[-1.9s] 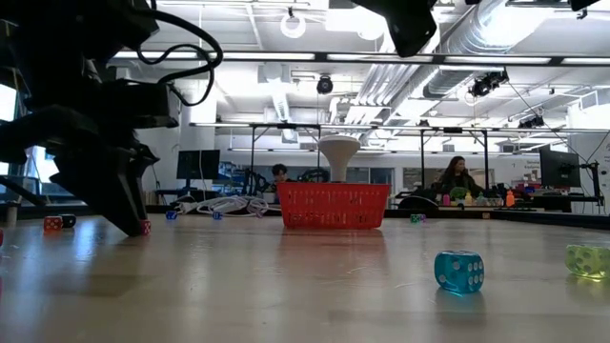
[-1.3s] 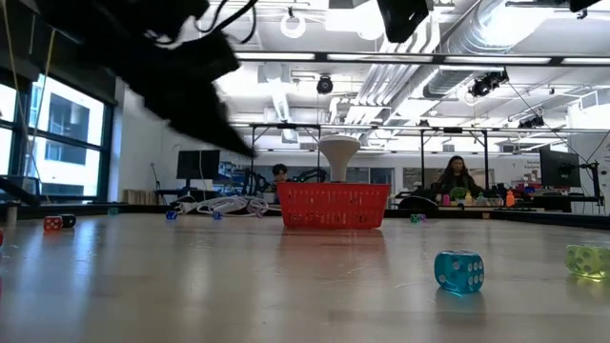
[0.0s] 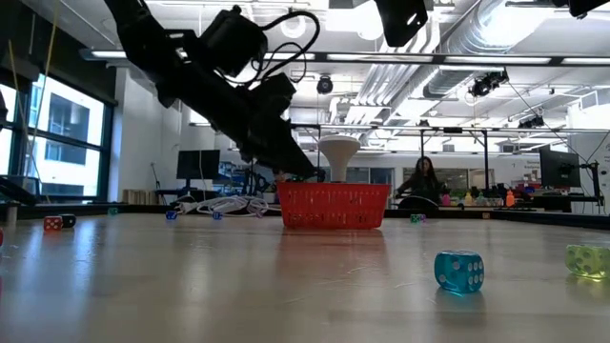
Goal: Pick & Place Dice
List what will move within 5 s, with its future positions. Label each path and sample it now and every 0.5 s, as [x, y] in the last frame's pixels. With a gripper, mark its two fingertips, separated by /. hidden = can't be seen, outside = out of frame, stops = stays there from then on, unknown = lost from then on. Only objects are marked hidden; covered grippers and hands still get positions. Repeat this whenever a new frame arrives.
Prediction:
red die: [0, 237] [0, 237] [0, 237] [0, 237] [0, 237] [0, 237] [0, 237] [0, 237] [63, 210] hidden hidden
robot's left gripper: [307, 172]/[312, 170] [170, 124]/[160, 109] [25, 138]/outside [18, 204]/outside [11, 205]/outside [11, 221]/outside [8, 236]/outside [6, 247]/outside [74, 211]/[60, 215] [297, 127]/[297, 127] [302, 164]/[305, 161]

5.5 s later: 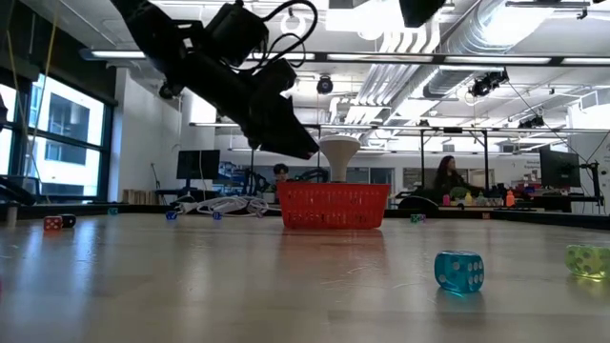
robot's left gripper: [309, 155]/[316, 149] [311, 155]/[316, 147] [310, 155]/[315, 147] [308, 155]/[313, 147] [177, 133]/[170, 103] [81, 166]/[93, 158] [65, 194]/[81, 199] [61, 212]/[79, 216] [56, 218]/[79, 223] [52, 232]/[68, 236] [56, 237]/[63, 240]
robot's right gripper: outside [322, 130]/[335, 133] [306, 129]/[313, 133] [307, 139]/[314, 145] [335, 57]/[326, 87] [362, 8]/[344, 54] [362, 9]/[344, 54] [365, 16]/[346, 60] [366, 19]/[347, 62] [368, 25]/[349, 67] [368, 26]/[349, 67]

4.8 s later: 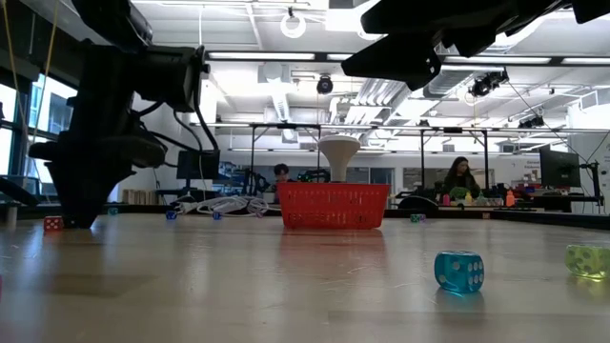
robot's left gripper: [55, 237]/[63, 240] [58, 238]/[65, 240] [72, 237]/[79, 240] [73, 237]/[79, 239] [84, 229]/[89, 231] [67, 219]/[72, 220] [82, 215]/[85, 217] [114, 164]/[114, 162] [118, 165]/[114, 162] [109, 177]/[83, 181] [89, 198]/[59, 205]
robot's right gripper: [368, 26]/[349, 67] [368, 26]/[349, 67] [368, 26]/[349, 68] [369, 30]/[350, 70] [369, 30]/[350, 70] [369, 29]/[350, 71] [369, 29]/[350, 71] [368, 36]/[351, 76] [371, 43]/[353, 81] stops

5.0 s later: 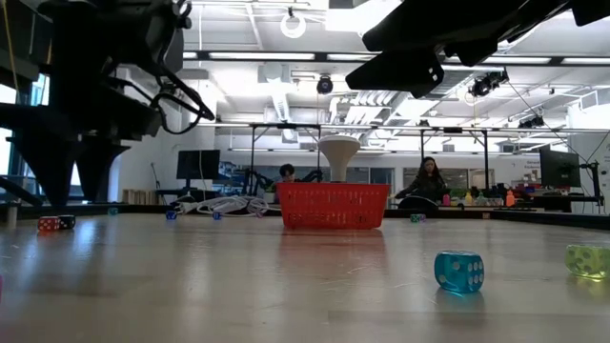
robot's left gripper: [89, 198]/[59, 205] [86, 203]/[55, 211] [89, 204]/[60, 212] [88, 207]/[62, 216] [86, 210]/[61, 219] [85, 215]/[61, 222] [80, 222]/[66, 226] [69, 224]/[65, 224] [87, 212]/[80, 212] [231, 134]/[229, 131] [292, 170]/[292, 168]

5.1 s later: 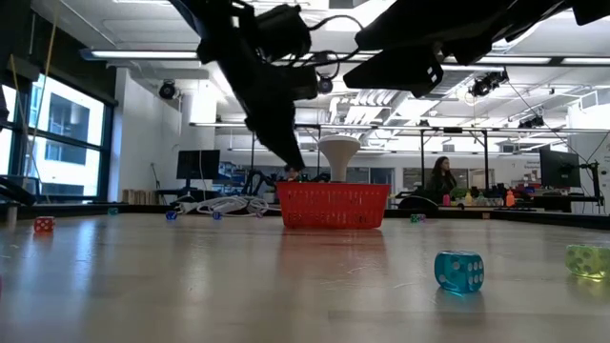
robot's left gripper: [298, 168]/[298, 167] [306, 164]/[307, 163] [302, 167]/[305, 163] [313, 160]/[313, 158] [316, 158]/[317, 157] [314, 158]/[316, 157] [261, 141]/[260, 135] [197, 142]/[196, 134] [181, 143]/[177, 143] [71, 179]/[43, 186] [36, 204]/outside
robot's right gripper: [363, 43]/[350, 80] [365, 38]/[350, 78] [361, 58]/[352, 89] [320, 115]/[330, 120] [310, 155]/[318, 159] [306, 153]/[315, 154] [321, 124]/[335, 123] [366, 59]/[371, 73] [371, 68]/[376, 78] [366, 69]/[374, 80] [364, 72]/[368, 87]

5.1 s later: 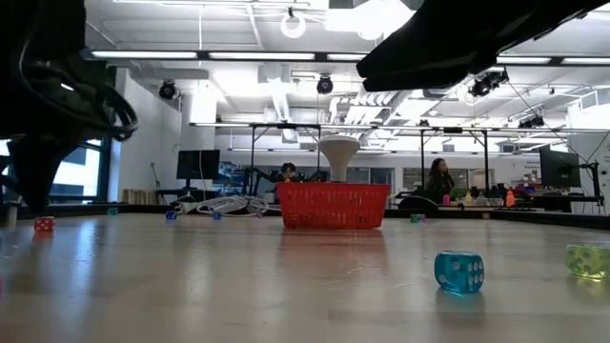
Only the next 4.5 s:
robot's left gripper: [34, 209]/outside [35, 218]/outside [36, 224]/[1, 231] [33, 229]/[14, 235] [46, 228]/[24, 234] [56, 228]/[32, 234] [60, 228]/[41, 233] [49, 230]/[44, 231] [69, 209]/[62, 208] [230, 27]/[224, 27]
robot's right gripper: [362, 72]/[367, 87] [361, 74]/[365, 89] [362, 73]/[365, 90] [357, 75]/[361, 92] [357, 75]/[361, 92] [357, 75]/[361, 92] [357, 75]/[361, 92] [357, 75]/[360, 92] [353, 53]/[357, 88] [298, 14]/[307, 79]

